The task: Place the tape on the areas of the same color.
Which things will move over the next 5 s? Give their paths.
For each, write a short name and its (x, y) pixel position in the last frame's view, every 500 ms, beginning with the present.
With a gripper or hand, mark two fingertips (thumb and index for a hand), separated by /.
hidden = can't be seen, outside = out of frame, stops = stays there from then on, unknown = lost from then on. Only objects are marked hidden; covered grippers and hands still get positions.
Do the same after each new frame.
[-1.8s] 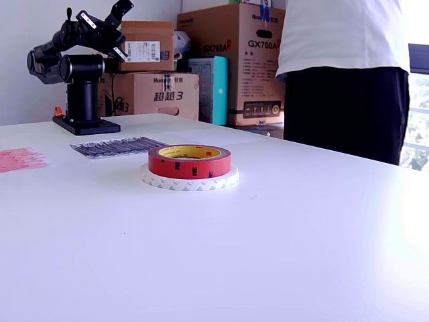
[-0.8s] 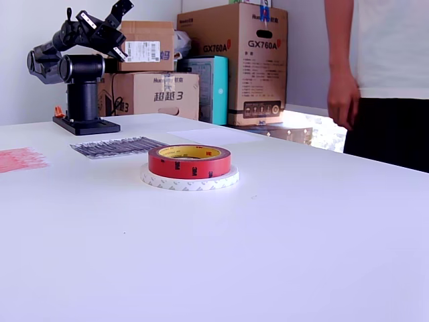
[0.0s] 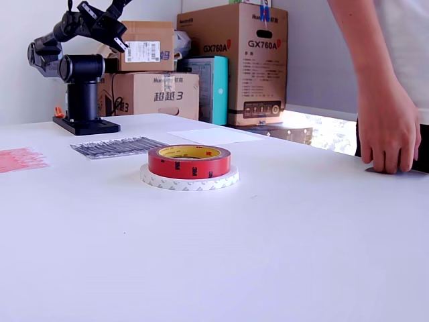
black robot gripper: (116, 26)/(119, 29) outside outside outside outside (126, 23)/(131, 23) (128, 41)/(134, 41) (127, 51)/(133, 50) (129, 51)/(134, 51) (130, 62)/(136, 61) (132, 91)/(141, 91)
human hand: (367, 162)/(379, 171) (362, 156)/(377, 166) (340, 160)/(360, 170) (341, 161)/(367, 170) (368, 155)/(383, 160) outside (398, 96)/(405, 104) (346, 102)/(351, 111) (311, 102)/(314, 110) (297, 101)/(296, 107) (306, 101)/(296, 107)

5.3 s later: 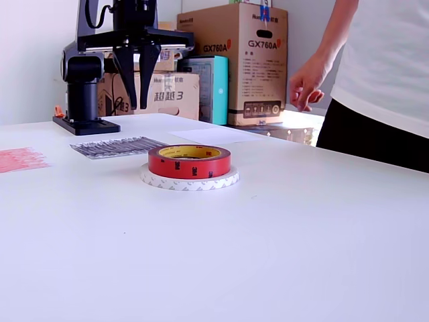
red tape roll: (190, 162) (190, 162) (190, 162) (190, 162) (190, 162) (191, 158) (193, 152) (195, 147) (191, 108) (139, 74) (62, 70)
black robot gripper: (133, 109)/(143, 109) (135, 125)/(157, 124) (137, 142)/(170, 139) (136, 157)/(169, 155) (136, 156)/(170, 153) (141, 151)/(170, 149) (146, 147)/(169, 146) (152, 144)/(168, 142) (149, 106)/(164, 105) (98, 83)/(113, 76) (26, 73)/(39, 69)
human hand: (311, 101)/(296, 107) (310, 106)/(295, 111) (308, 110)/(293, 116) (309, 112)/(295, 118) (311, 113)/(297, 119) (311, 114)/(297, 120) (312, 114)/(298, 120) (312, 114)/(299, 120) (313, 115)/(299, 121) (311, 116)/(298, 122) (309, 117)/(295, 124)

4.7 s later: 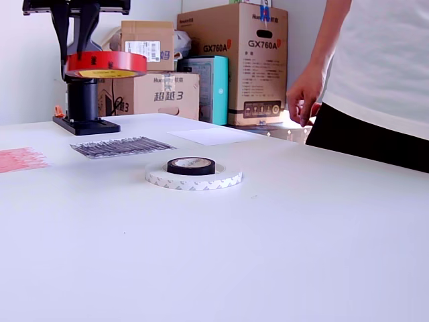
red tape roll: (106, 64) (33, 73) (14, 108) (4, 129) (1, 139) (2, 146) (3, 156) stops
black robot gripper: (65, 79)/(80, 68) (1, 69)/(12, 69) outside outside outside outside outside outside (67, 60)/(88, 60) (127, 85)/(150, 84) (137, 118)/(160, 116)

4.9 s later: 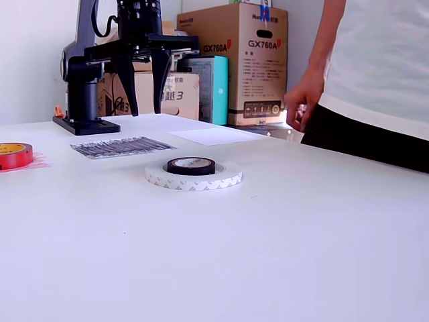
black tape roll: (191, 170) (230, 169) (268, 168) (276, 168) (276, 168) (276, 168) (276, 168) (275, 168) (249, 141) (205, 95) (162, 49)
black robot gripper: (135, 115)/(158, 113) (147, 126)/(169, 124) (159, 137)/(181, 135) (197, 133)/(219, 130) (239, 131)/(261, 127) (254, 136)/(275, 132) (250, 153)/(272, 150) (247, 168)/(268, 164) (221, 146)/(239, 142) (179, 101)/(195, 97) (137, 57)/(150, 53)
human hand: (304, 122)/(294, 127) (320, 131)/(306, 128) (335, 140)/(319, 129) (316, 138)/(308, 142) (322, 137)/(316, 141) stops

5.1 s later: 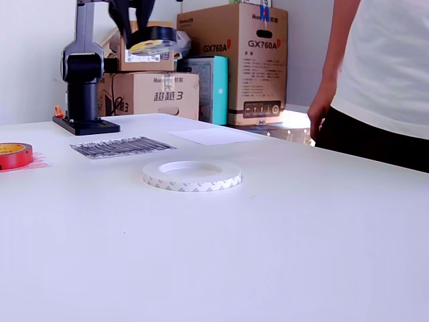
black tape roll: (153, 40) (98, 87) (111, 117) (113, 125) (113, 131) (113, 138) (142, 137) (186, 145) (186, 168) stops
black robot gripper: (129, 48)/(141, 44) (78, 92)/(88, 92) (92, 119)/(102, 119) (96, 129)/(105, 128) (95, 127)/(108, 126) (94, 125)/(111, 123) (97, 100)/(117, 99) (109, 69)/(133, 68) (128, 95)/(156, 93) (150, 124)/(179, 121) (188, 128)/(214, 125)
human hand: (321, 137)/(315, 142) (321, 137)/(315, 142) (320, 138)/(314, 142) (320, 138)/(314, 143) (255, 133)/(244, 135) (190, 129)/(175, 127) (175, 128)/(160, 122) (258, 130)/(252, 128) (331, 131)/(329, 137) outside (366, 124)/(362, 126)

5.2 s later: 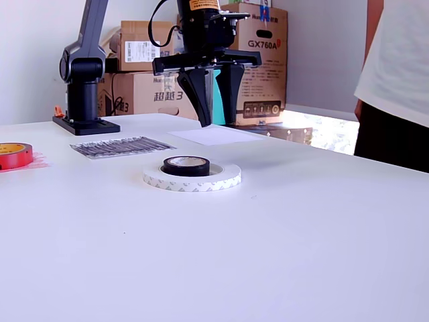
black tape roll: (186, 168) (186, 168) (186, 168) (186, 168) (187, 169) (188, 169) (189, 170) (192, 169) (182, 125) (172, 82) (141, 56)
white patterned tape roll: (192, 175) (192, 175) (192, 175) (192, 175) (192, 175) (192, 175) (190, 175) (184, 176) stops
black robot gripper: (206, 127)/(231, 123) (196, 147)/(223, 144) (183, 153)/(210, 151) (176, 161)/(203, 158) (183, 162)/(210, 159) (188, 168)/(215, 164) (195, 169)/(218, 166) (204, 169)/(217, 167) (195, 126)/(207, 124) (185, 82)/(197, 82) (153, 59)/(164, 58)
human hand: (366, 124)/(362, 126) (420, 131)/(420, 141) (422, 128)/(422, 136) outside outside outside outside outside outside outside outside

